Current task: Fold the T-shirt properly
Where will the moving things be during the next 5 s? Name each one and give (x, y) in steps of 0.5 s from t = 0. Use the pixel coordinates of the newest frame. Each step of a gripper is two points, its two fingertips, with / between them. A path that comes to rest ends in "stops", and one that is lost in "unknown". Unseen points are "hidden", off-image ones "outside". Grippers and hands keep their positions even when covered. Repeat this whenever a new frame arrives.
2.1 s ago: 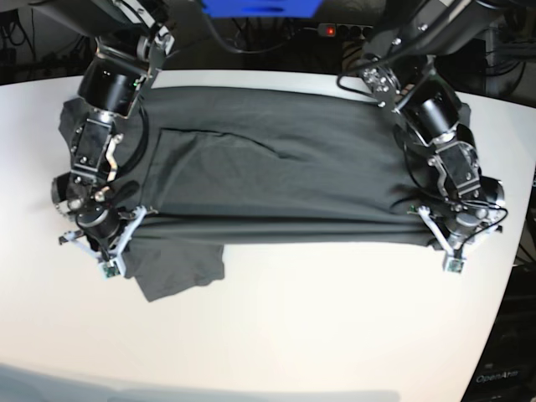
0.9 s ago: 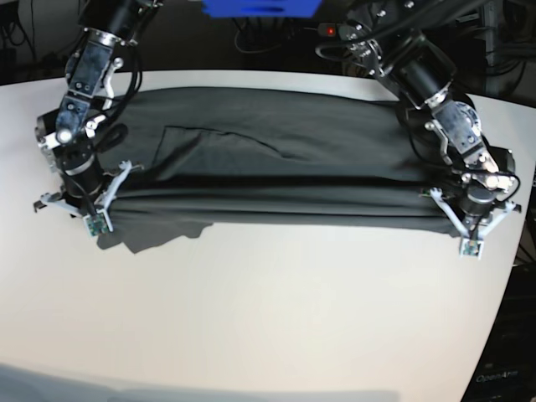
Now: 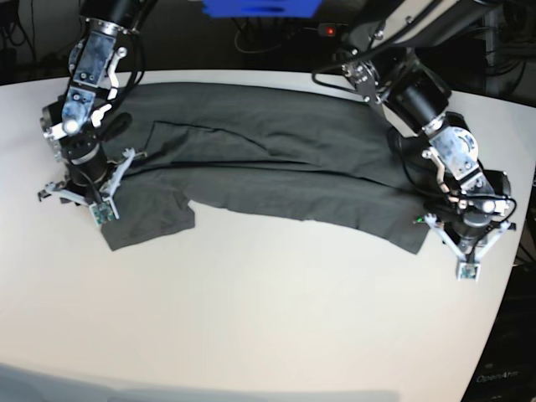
robot's left gripper: (459, 242)/(456, 242) (435, 250)/(432, 250) (443, 259)/(412, 253) (423, 247)/(394, 241) (438, 254)/(409, 249) (432, 246)/(403, 241) (432, 247)/(405, 243) (414, 247)/(412, 247) (427, 239)/(425, 239) (453, 235)/(450, 234) (462, 222)/(460, 222)

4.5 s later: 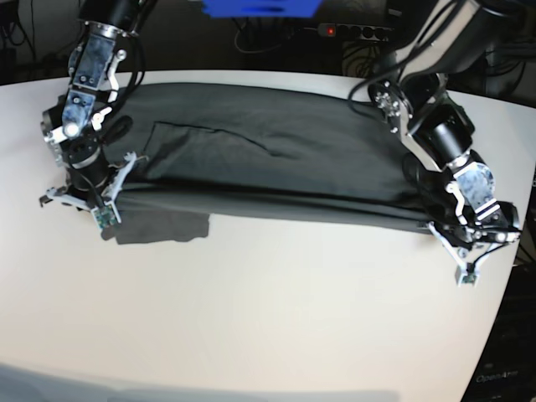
dark grey T-shirt: (260, 157) (257, 153) (255, 149) (254, 147) (253, 145) (251, 141) (250, 138) (249, 136) (249, 134) (248, 130) (248, 127)
robot's left gripper: (452, 235)/(450, 235) (462, 222)/(460, 222) (464, 211)/(461, 210) (454, 199)/(452, 199) (467, 199)/(464, 199) (456, 193)/(453, 193) (454, 175)/(451, 175) (446, 173)/(443, 173) (448, 167)/(445, 166) (447, 154)/(444, 153) (442, 159)/(439, 158)
robot's right gripper: (108, 214)/(105, 215) (109, 213)/(106, 214) (114, 200)/(112, 201) (110, 188)/(108, 189) (115, 174)/(112, 175) (105, 165)/(102, 166) (104, 155)/(101, 156) (103, 142)/(100, 143) (108, 129)/(106, 130) (112, 118)/(109, 120) (108, 110)/(105, 111)

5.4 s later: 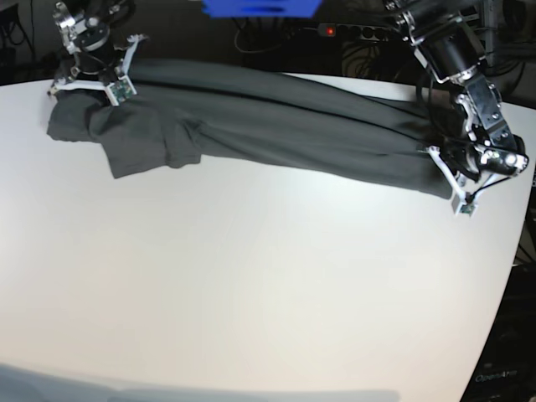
dark grey T-shirt: (248, 125) (248, 125) (248, 125) (248, 125) (248, 126) (249, 127) (249, 139) (244, 159) (244, 168) stops
robot's left gripper: (443, 160)/(441, 159) (443, 160)/(441, 159) (443, 160)/(441, 159) (443, 160)/(440, 159) (443, 160)/(440, 159) (443, 160)/(441, 160) (443, 163)/(440, 162) (435, 184)/(433, 184) (433, 182)/(431, 182) stops
robot's right gripper: (107, 101)/(104, 103) (113, 104)/(107, 107) (130, 101)/(85, 122) (87, 123)/(78, 127) (84, 131)/(83, 131) (101, 126)/(100, 126) (105, 150)/(105, 150) (98, 167)/(97, 167) (98, 177)/(98, 178) (97, 181)/(96, 181) (85, 190)/(84, 191)

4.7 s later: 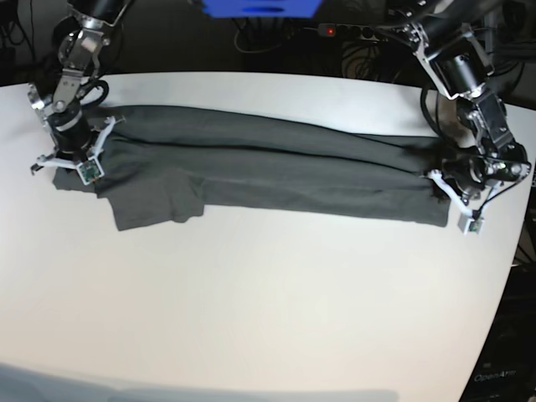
dark grey T-shirt: (244, 168) (244, 168) (244, 168) (234, 176) (220, 178) (209, 180) (205, 178) (203, 175) (208, 173) (214, 171) (214, 171)
robot's left gripper: (433, 181)/(430, 180) (432, 180)/(429, 180) (432, 180)/(429, 180) (421, 184)/(418, 183) (395, 188)/(393, 188) (388, 181)/(386, 180) (384, 177)/(381, 176) (389, 170)/(386, 170) (408, 159)/(406, 159) (421, 163)/(419, 162) (429, 171)/(427, 170)
robot's right gripper: (91, 182)/(91, 183) (86, 186)/(85, 186) (111, 160)/(110, 160) (88, 169)/(88, 169) (78, 175)/(77, 175) (61, 177)/(60, 177) stops

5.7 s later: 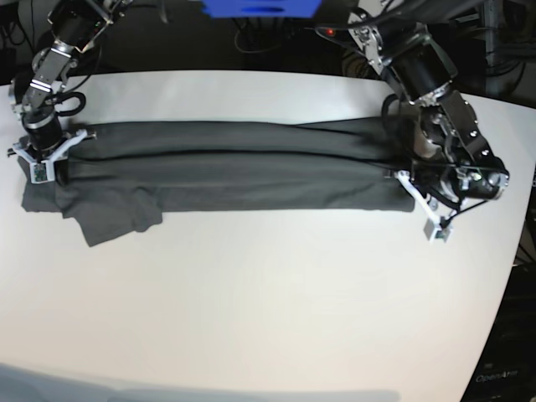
dark grey T-shirt: (212, 171) (213, 170) (212, 170) (212, 169) (212, 168) (210, 168) (209, 168) (208, 168) (203, 168) (188, 168) (177, 169)
robot's left gripper: (410, 182)/(407, 182) (427, 179)/(424, 179) (414, 164)/(412, 163) (421, 153)/(418, 152) (440, 157)/(409, 153) (423, 163)/(396, 162) (419, 166)/(392, 165) (389, 161)/(376, 160) (363, 154)/(360, 154) (355, 158)/(353, 158) (317, 187)/(315, 185)

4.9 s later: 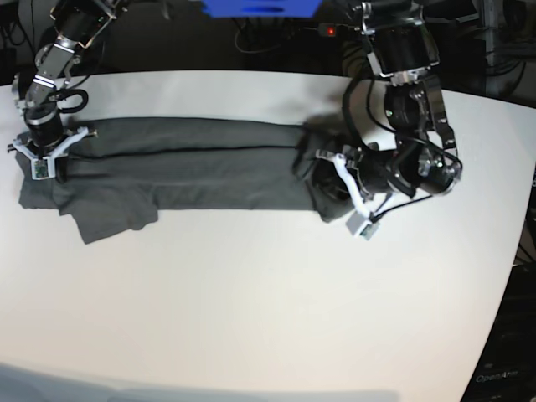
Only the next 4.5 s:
dark grey T-shirt: (179, 169) (169, 170) (159, 171) (154, 171) (150, 171) (148, 171) stops
robot's left gripper: (322, 180)/(319, 179) (304, 221)/(301, 219) (263, 205)/(261, 202) (233, 182)/(230, 180) (224, 185)/(221, 183) (217, 187)/(214, 185) (216, 188)/(213, 187) (224, 188)/(199, 173) (231, 194)/(202, 179) (224, 185)/(223, 185)

